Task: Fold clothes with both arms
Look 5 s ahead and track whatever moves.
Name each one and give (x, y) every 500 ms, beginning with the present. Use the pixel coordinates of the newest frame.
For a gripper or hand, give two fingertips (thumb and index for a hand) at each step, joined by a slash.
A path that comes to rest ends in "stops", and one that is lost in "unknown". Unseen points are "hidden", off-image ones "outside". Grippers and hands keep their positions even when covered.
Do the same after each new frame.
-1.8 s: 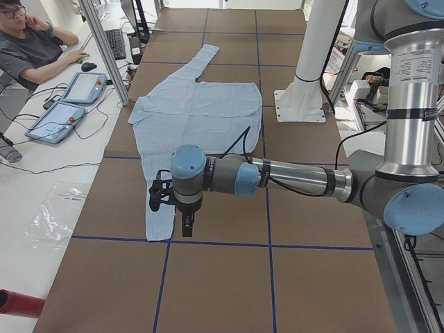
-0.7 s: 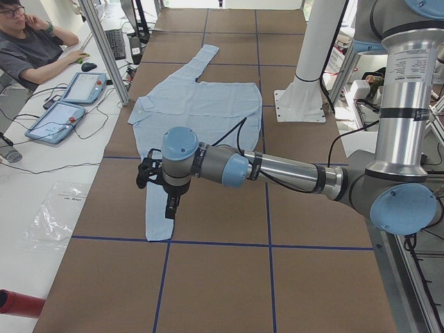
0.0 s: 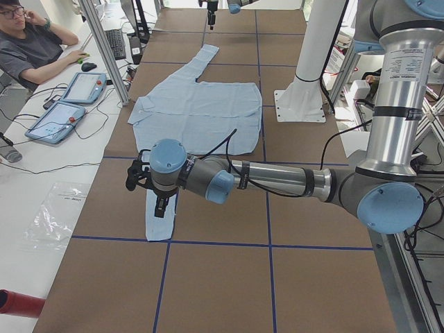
human hand on the left: (83, 53)/(90, 56) (71, 41)/(77, 42) (59, 28)/(65, 29) (47, 18)/(53, 19) (39, 20)/(45, 21) (35, 21)/(41, 23) stops
human hand on the right: (26, 19)/(24, 12) (29, 17)/(25, 10) (31, 16)/(26, 9) (33, 15)/(28, 9) (36, 19)/(31, 15) (38, 22)/(33, 19) stops
robot's right gripper: (211, 30)/(209, 25) (210, 43)/(208, 38) (211, 47)/(209, 43) (210, 47)/(210, 46) (209, 45)/(209, 45) (202, 40)/(202, 40) (189, 45)/(189, 45) (182, 68)/(182, 68) (182, 94)/(182, 94) (182, 109)/(182, 108) (181, 115)/(181, 110)

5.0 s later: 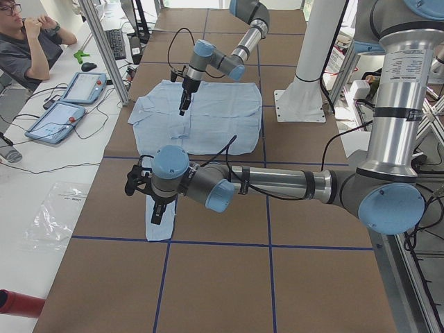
robot's left gripper: (157, 218)/(165, 193) (155, 223)/(160, 200) (157, 239)/(159, 217) (160, 241)/(162, 221) (165, 239)/(166, 222) (166, 241)/(167, 226) (166, 240)/(167, 229) (167, 241)/(167, 231) (167, 240)/(167, 231) (167, 239)/(167, 233) (164, 227)/(164, 226)
robot's right gripper: (181, 115)/(181, 110) (186, 107)/(186, 99) (189, 81)/(190, 71) (195, 56)/(194, 47) (198, 51)/(196, 41) stops

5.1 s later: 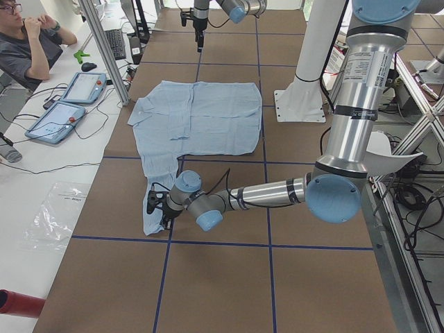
light blue shirt: (190, 126) (190, 124) (191, 122) (192, 120) (194, 118) stops
human hand on the left: (35, 20)/(41, 22) (35, 20)/(41, 22) (35, 19)/(41, 22) (35, 19)/(40, 21) (34, 19)/(39, 21) (33, 19)/(39, 21) (32, 19)/(38, 20) (31, 19)/(37, 20) (29, 19)/(36, 20) (28, 19)/(35, 20) (25, 19)/(33, 19)
robot's left gripper: (162, 222)/(162, 222) (149, 186)/(149, 186) (144, 140)/(144, 140) (149, 93)/(149, 93) (166, 76)/(166, 76) (178, 86)/(178, 86) (193, 88)/(192, 86) (199, 97)/(194, 84) (206, 107)/(204, 93) (210, 120)/(210, 105) (211, 124)/(211, 110)
robot's right gripper: (200, 52)/(198, 42) (204, 50)/(201, 40) (206, 47)/(203, 38) (206, 44)/(203, 36) (206, 42)/(203, 34) (206, 42)/(203, 34) (206, 43)/(203, 34) (206, 43)/(203, 35) (217, 54)/(216, 46) (239, 72)/(238, 63) (251, 84)/(249, 75)

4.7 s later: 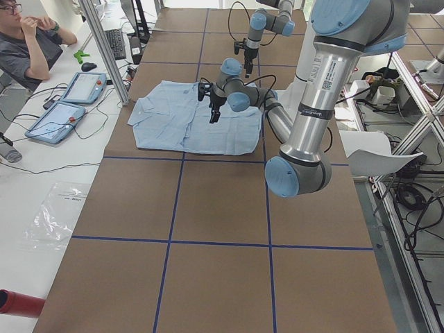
robot's left gripper: (211, 122)/(211, 108) (211, 124)/(211, 110) (211, 125)/(210, 111) (211, 127)/(210, 113) (211, 128)/(210, 113) (214, 137)/(213, 123) (228, 155)/(226, 139) (242, 157)/(238, 143) (244, 153)/(241, 142) (245, 152)/(242, 144) (246, 157)/(243, 148)
robot's right gripper: (246, 78)/(245, 69) (251, 86)/(250, 77) (252, 87)/(251, 80) (252, 86)/(251, 82) (251, 84)/(251, 84) stops

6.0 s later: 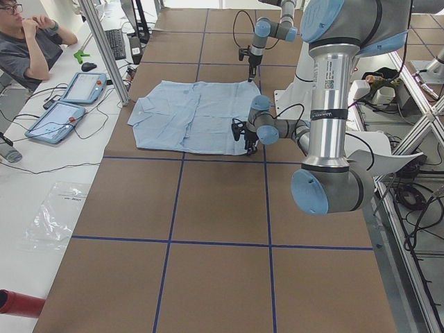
light blue shirt: (196, 117) (195, 117) (195, 116) (194, 116) (191, 115) (188, 115) (183, 115) (178, 115) (173, 115) stops
human hand on the left: (28, 21)/(35, 22) (29, 21)/(37, 22) (30, 21)/(38, 23) (30, 22)/(36, 23) (26, 23)/(29, 23) (19, 26)/(18, 24) (26, 31)/(26, 29) (42, 36)/(47, 37) (57, 42)/(67, 45) (49, 39)/(59, 40) (33, 33)/(42, 30)
human hand on the right: (35, 22)/(31, 19) (36, 22)/(31, 19) (36, 23)/(32, 19) (42, 37)/(40, 37) (51, 60)/(53, 66) (53, 65)/(55, 71) (55, 66)/(58, 72) (57, 64)/(60, 71) (58, 62)/(63, 70) (58, 63)/(61, 70) (57, 65)/(59, 72)
robot's left gripper: (248, 155)/(246, 149) (247, 151)/(247, 150) (248, 147)/(248, 146) (248, 144)/(248, 144) (240, 143)/(240, 143) (234, 139)/(234, 139) (209, 132)/(209, 131) (179, 129)/(179, 129) (158, 128)/(158, 128) (151, 138)/(151, 138) (148, 141)/(148, 141)
robot's right gripper: (249, 82)/(249, 82) (249, 82)/(249, 82) (246, 80)/(246, 80) (241, 76)/(241, 76) (239, 74)/(239, 73) (234, 69)/(234, 69) (220, 64)/(220, 64) (202, 64)/(203, 64) (182, 67)/(182, 67) (170, 65)/(170, 65) (167, 69)/(167, 69)

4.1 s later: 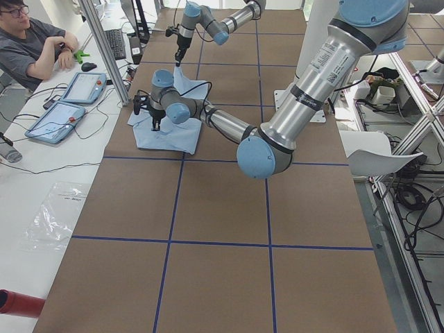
human hand on the left: (61, 43)/(72, 47) (45, 37)/(55, 37) (29, 31)/(38, 28) (13, 26)/(21, 18) (9, 26)/(17, 18) (8, 27)/(15, 19) (7, 27)/(14, 19) (8, 27)/(15, 19) (8, 28)/(15, 20) (6, 29)/(13, 23) (6, 29)/(12, 23)
robot's left gripper: (155, 130)/(155, 130) (150, 140)/(150, 140) (147, 140)/(147, 140) (147, 140)/(147, 138) (147, 144)/(147, 130) (150, 143)/(150, 127) (152, 143)/(152, 127) stops
robot's right gripper: (178, 66)/(178, 66) (169, 66)/(169, 66) (167, 69)/(167, 69) (167, 71)/(167, 69) (170, 73)/(173, 67) (189, 78)/(190, 71) (197, 80)/(198, 73) (202, 85)/(203, 77) (203, 85)/(204, 80) (204, 85)/(204, 82) (206, 79)/(206, 79)

